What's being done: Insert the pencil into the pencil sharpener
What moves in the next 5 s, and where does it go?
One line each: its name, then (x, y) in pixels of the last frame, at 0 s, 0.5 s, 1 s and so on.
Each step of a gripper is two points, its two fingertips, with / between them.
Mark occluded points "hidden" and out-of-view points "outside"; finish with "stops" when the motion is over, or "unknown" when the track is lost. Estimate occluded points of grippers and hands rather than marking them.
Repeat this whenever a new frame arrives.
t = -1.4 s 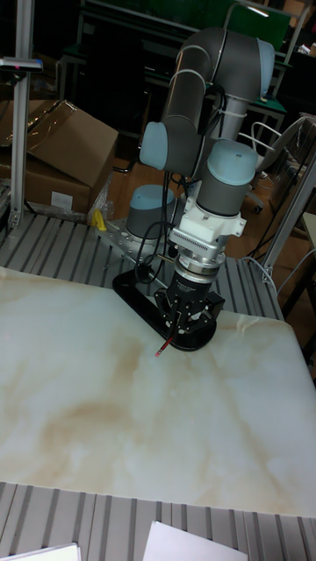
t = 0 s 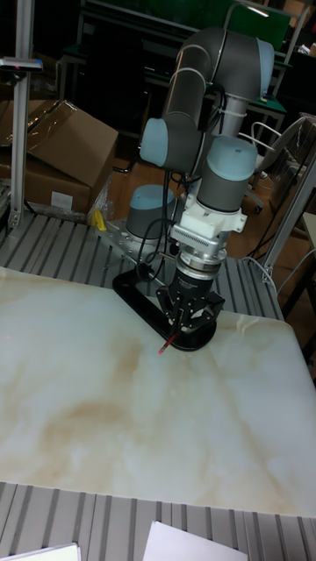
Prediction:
red pencil: (175, 335) (177, 333) (178, 332) (179, 333) (179, 333) (179, 333) (181, 333) (182, 333) (181, 332) (173, 330) (165, 328)
black robot gripper: (172, 335)/(177, 337) (174, 333)/(180, 335) (175, 333)/(181, 335) (176, 333)/(182, 335) (177, 333)/(183, 335) (177, 334)/(183, 336) (178, 334)/(184, 336) (179, 334)/(185, 336) (179, 334)/(185, 336) (176, 333)/(182, 335) (173, 332)/(179, 334)

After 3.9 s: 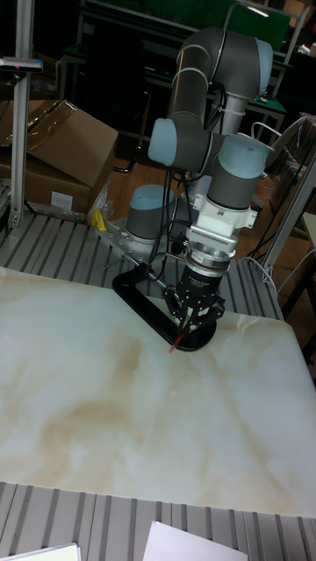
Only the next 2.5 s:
red pencil: (183, 333) (175, 331) (167, 329) (160, 327) stops
black robot gripper: (179, 334)/(185, 336) (177, 333)/(182, 335) (174, 332)/(179, 334) (169, 331)/(174, 333) (153, 329)/(158, 330) (144, 327)/(149, 329)

